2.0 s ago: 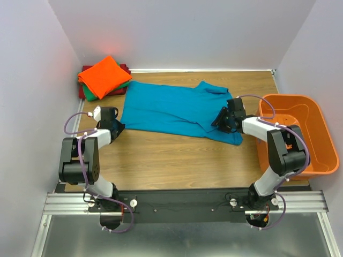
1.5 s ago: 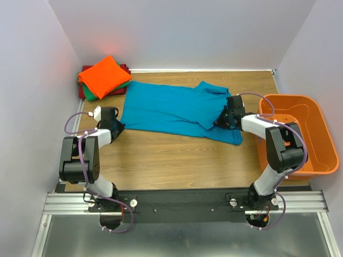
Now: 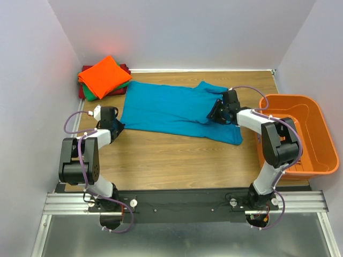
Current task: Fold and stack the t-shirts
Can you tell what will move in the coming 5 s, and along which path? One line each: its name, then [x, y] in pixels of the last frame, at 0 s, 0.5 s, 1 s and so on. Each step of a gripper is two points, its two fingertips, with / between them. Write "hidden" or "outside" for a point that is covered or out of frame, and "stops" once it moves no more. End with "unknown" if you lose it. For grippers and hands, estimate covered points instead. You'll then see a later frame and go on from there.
teal t-shirt: [182, 111] [182, 111] [182, 111] [182, 111] [180, 113] [176, 115] [175, 116] [175, 124] [177, 133] stops
robot's left gripper: [122, 127]/[122, 127] [122, 127]/[122, 127] [122, 127]/[122, 127] [121, 128]/[121, 128] [117, 128]/[117, 128] [114, 132]/[114, 132] [113, 134]/[113, 134] [109, 137]/[109, 136] [99, 119]/[107, 109] [115, 95]/[120, 92] [123, 97]/[127, 94]
robot's right gripper: [207, 117]/[213, 120] [208, 119]/[208, 119] [204, 106]/[204, 106] [200, 106]/[212, 110] [215, 135]/[226, 142] [224, 139]/[234, 147] [233, 136]/[233, 136] [239, 131]/[240, 132] [224, 123]/[236, 129] [213, 93]/[223, 96] [213, 96]/[223, 99]

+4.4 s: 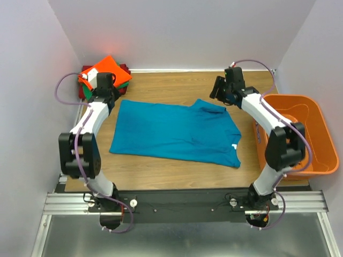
robot's left gripper: [109, 98]/[116, 93] [123, 94]/[127, 91] [123, 101]/[127, 99] [124, 101]/[124, 101] [124, 102]/[124, 102] [124, 101]/[124, 101] [123, 99]/[123, 99] [122, 99]/[122, 99] [120, 106]/[120, 106] [121, 114]/[121, 114] [120, 122]/[120, 122]
robot's right gripper: [211, 95]/[222, 99] [214, 95]/[224, 98] [212, 99]/[222, 102] [211, 100]/[221, 103] [204, 103]/[211, 104] [205, 110]/[207, 110] [208, 100]/[210, 101] [212, 101]/[213, 101] [213, 111]/[214, 111] [212, 122]/[214, 122] [212, 130]/[215, 131]

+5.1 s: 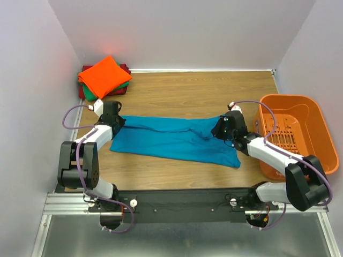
robot's left gripper: [120, 122]/[120, 122] [118, 120]/[119, 118] [120, 123]/[122, 121] [122, 122]/[124, 120] [122, 123]/[123, 121] [119, 129]/[121, 126] [116, 132]/[119, 127] [117, 127]/[118, 126] [117, 104]/[117, 104] stops
robot's right gripper: [211, 131]/[215, 131] [210, 125]/[219, 127] [219, 126]/[228, 128] [223, 128]/[224, 128] [224, 127]/[224, 127] [223, 129]/[223, 129] [223, 129]/[223, 129] [223, 129]/[223, 129] [222, 117]/[222, 117] [223, 112]/[223, 112] [226, 119]/[226, 119]

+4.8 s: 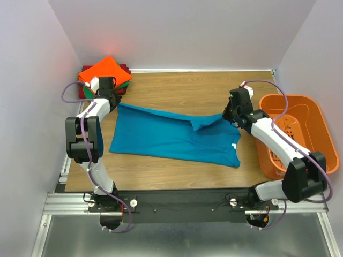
robot's left gripper: [116, 102]/[116, 102] [116, 106]/[116, 106] [116, 114]/[116, 114] [115, 121]/[115, 121] [111, 124]/[117, 117] [149, 120]/[157, 117] [190, 133]/[198, 134] [200, 142]/[207, 145] [197, 146]/[201, 147] [197, 144]/[197, 144] [197, 142]/[197, 142]
robot's right gripper: [225, 114]/[225, 114] [227, 127]/[227, 127] [228, 134]/[228, 134] [229, 137]/[229, 137] [223, 138]/[234, 142] [218, 137]/[227, 140] [220, 140]/[227, 142] [220, 140]/[228, 142] [220, 139]/[228, 142] [221, 139]/[227, 141] [221, 141]/[229, 144]

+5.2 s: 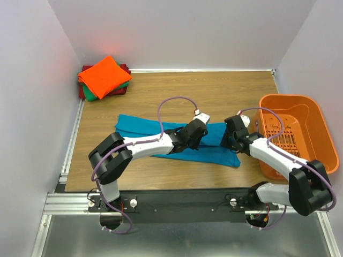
robot's left gripper: [197, 142]/[197, 142] [197, 142]/[197, 142] [196, 144]/[196, 144] [198, 144]/[202, 146] [206, 144]/[210, 145] [209, 147]/[212, 148] [208, 148]/[211, 150] [174, 126]/[176, 126] [157, 146]/[158, 146] [175, 156]/[175, 156] [197, 131]/[200, 130]
robot's right gripper: [222, 143]/[228, 145] [226, 142]/[226, 142] [227, 144]/[228, 145] [223, 142]/[229, 144] [224, 138]/[230, 141] [224, 139]/[229, 142] [221, 148]/[225, 150] [220, 138]/[225, 140] [212, 140]/[218, 142] [195, 106]/[200, 107] [186, 97]/[192, 97]

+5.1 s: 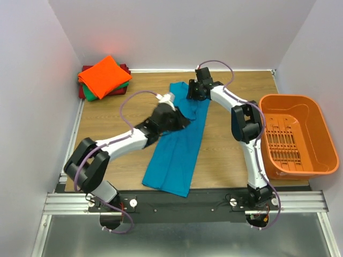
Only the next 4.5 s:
teal t-shirt: [179, 141] [179, 140] [179, 140] [179, 140] [179, 140] [179, 139] [179, 132] stops
robot's left gripper: [186, 122]/[189, 121] [172, 85]/[179, 85] [163, 88]/[171, 88] [171, 86]/[173, 86] [166, 91]/[173, 90] [170, 86]/[173, 86] [167, 82]/[167, 82] [156, 71]/[159, 69] [155, 70]/[161, 68] [160, 86]/[166, 85]
robot's right gripper: [187, 98]/[194, 98] [197, 106]/[205, 108] [199, 112]/[207, 114] [205, 124]/[213, 126] [204, 124]/[211, 126] [200, 118]/[206, 120] [193, 102]/[198, 104] [200, 105]/[209, 108] [175, 136]/[186, 136] [158, 159]/[169, 156]

